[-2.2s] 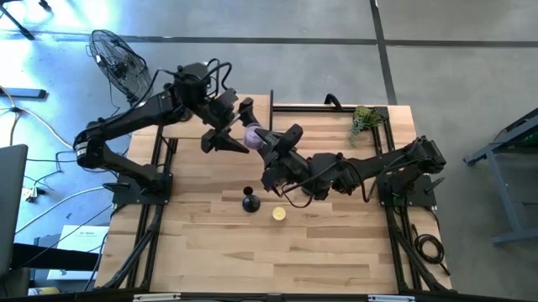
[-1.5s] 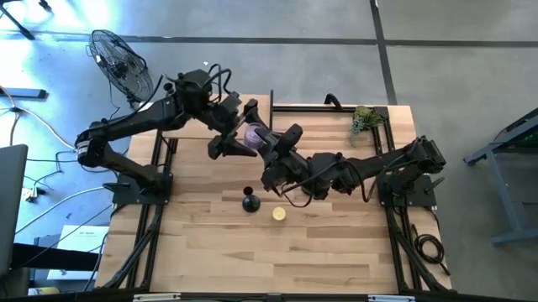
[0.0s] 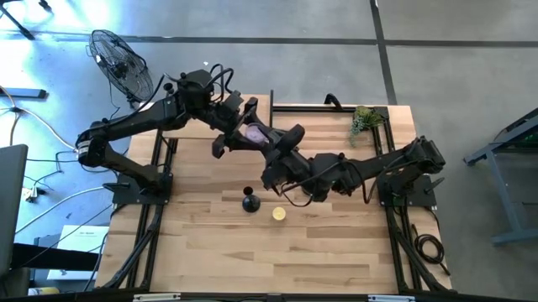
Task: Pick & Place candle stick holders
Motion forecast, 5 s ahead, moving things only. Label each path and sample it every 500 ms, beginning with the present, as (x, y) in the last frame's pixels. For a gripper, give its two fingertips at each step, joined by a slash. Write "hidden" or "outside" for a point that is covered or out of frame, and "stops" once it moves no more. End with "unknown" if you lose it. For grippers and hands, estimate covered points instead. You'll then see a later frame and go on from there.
purple candle cup: (256, 134) (251, 113) (245, 86) (249, 84) (250, 85) (250, 90) (252, 94) (255, 98) (255, 101) stops
robot's left gripper: (271, 138)/(263, 150) (269, 110)/(267, 125) (246, 73)/(256, 82) (250, 74)/(261, 81) (251, 76)/(262, 81) (249, 80)/(259, 85) (252, 87)/(262, 91) (255, 91)/(266, 95) (255, 94)/(265, 98) stops
robot's right gripper: (257, 136)/(261, 124) (271, 151)/(279, 138) (308, 121)/(325, 103) (323, 115)/(338, 96) (340, 106)/(356, 87) (343, 107)/(358, 88) (342, 107)/(358, 88) (341, 106)/(356, 87) (335, 108)/(349, 89) stops

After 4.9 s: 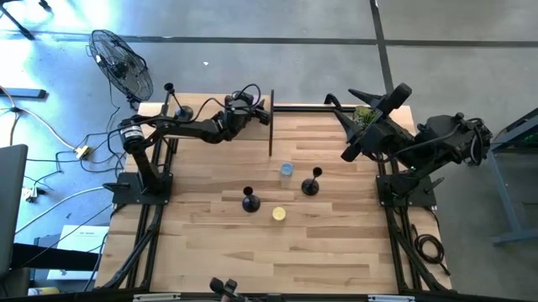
robot's left gripper: (254, 96)/(264, 100) (255, 95)/(266, 100) (257, 94)/(268, 100) (255, 89)/(267, 95) (253, 84)/(266, 94) (235, 123)/(238, 139) (226, 177)/(222, 195) (220, 191)/(222, 210) (228, 195)/(236, 211) (240, 198)/(250, 210) (240, 195)/(251, 204)
robot's right gripper: (334, 109)/(347, 90) (333, 111)/(346, 92) (333, 111)/(347, 92) (333, 111)/(346, 92) (335, 109)/(348, 91) (338, 111)/(352, 93) (340, 143)/(353, 122) (335, 175)/(344, 153) (331, 187)/(340, 165) (334, 191)/(342, 168) (342, 189)/(347, 165)

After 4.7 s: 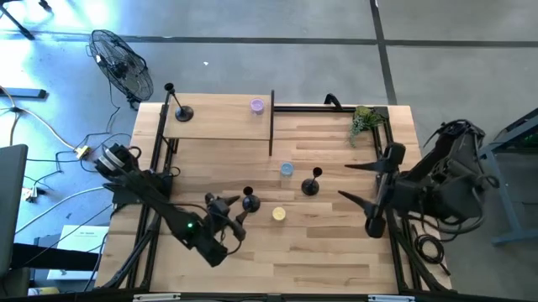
black candlestick holder: (250, 200) (250, 200) (250, 200) (249, 198) (247, 197) (249, 190) (243, 159) (224, 114) (203, 87) (208, 92) (210, 96)
robot's left gripper: (241, 197)/(251, 208) (242, 191)/(253, 200) (244, 189)/(254, 197) (249, 193)/(249, 194) (249, 193)/(249, 193) (253, 193)/(253, 193) (246, 157)/(246, 157) (222, 112)/(222, 112) (200, 86)/(200, 86) (205, 89)/(205, 89) (207, 99)/(207, 99)
robot's right gripper: (339, 190)/(345, 166) (342, 190)/(347, 165) (342, 189)/(347, 165) (341, 188)/(347, 164) (341, 188)/(347, 164) (341, 189)/(346, 165) (362, 184)/(366, 159) (381, 187)/(382, 162) (381, 177)/(384, 152) stops

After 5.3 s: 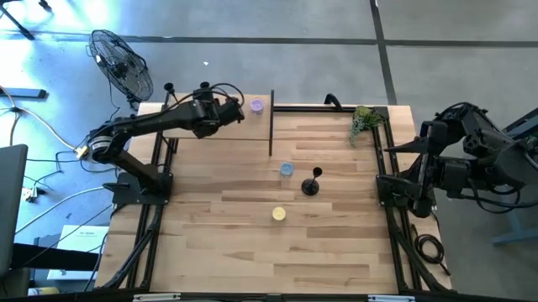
robot's left gripper: (209, 99)/(209, 99) (207, 95)/(207, 95) (207, 95)/(207, 95) (206, 96)/(209, 96) (206, 95)/(209, 95) (207, 99)/(216, 99) (211, 114)/(224, 116) (227, 145)/(237, 152) (219, 164)/(226, 174) (208, 189)/(210, 203) (205, 188)/(208, 203)
robot's right gripper: (379, 176)/(383, 151) (379, 176)/(383, 151) (379, 176)/(383, 151) (379, 176)/(383, 151) (379, 176)/(383, 151) (379, 176)/(383, 151) (379, 176)/(383, 152) (375, 184)/(379, 158) (326, 216)/(325, 189) (282, 205)/(286, 187) (267, 200)/(275, 188)

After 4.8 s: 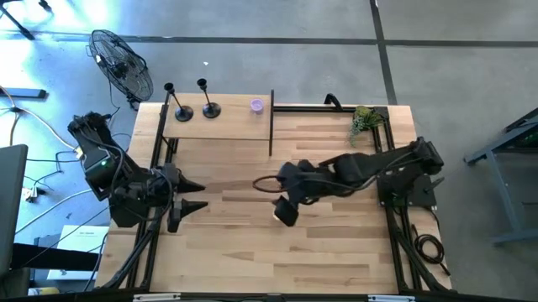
robot's left gripper: (206, 189)/(208, 204) (204, 188)/(207, 203) (204, 187)/(207, 203) (204, 187)/(207, 203) (204, 187)/(207, 203) (205, 184)/(208, 199) (205, 181)/(208, 196) (205, 179)/(209, 194) (205, 176)/(209, 190) (205, 180)/(210, 195) (206, 182)/(210, 197)
robot's right gripper: (273, 203)/(280, 189) (253, 196)/(259, 182) (250, 212)/(253, 197) (252, 224)/(254, 198) (263, 218)/(263, 192) (274, 204)/(278, 177) (279, 200)/(288, 178) (282, 207)/(293, 187) (268, 210)/(279, 190) (267, 207)/(279, 189) (269, 211)/(283, 193)

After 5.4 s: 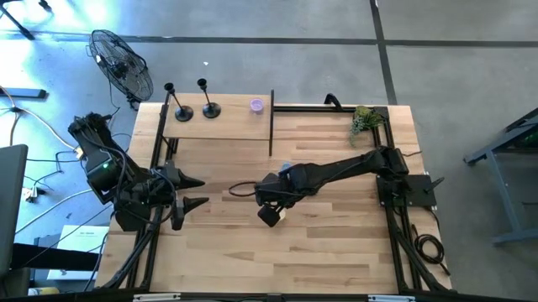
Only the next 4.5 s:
robot's left gripper: (206, 184)/(209, 199) (205, 184)/(209, 199) (205, 185)/(209, 200) (205, 185)/(209, 200) (205, 185)/(209, 200) (205, 185)/(209, 200) (205, 185)/(209, 200) (205, 185)/(208, 201) (205, 188)/(208, 203) (205, 194)/(207, 209)
robot's right gripper: (270, 215)/(285, 198) (272, 214)/(288, 199) (273, 220)/(288, 205) (271, 221)/(285, 206) (272, 221)/(286, 206) (272, 223)/(285, 208) (272, 223)/(284, 210) (275, 221)/(282, 213) (276, 221)/(283, 212) (282, 220)/(288, 210)

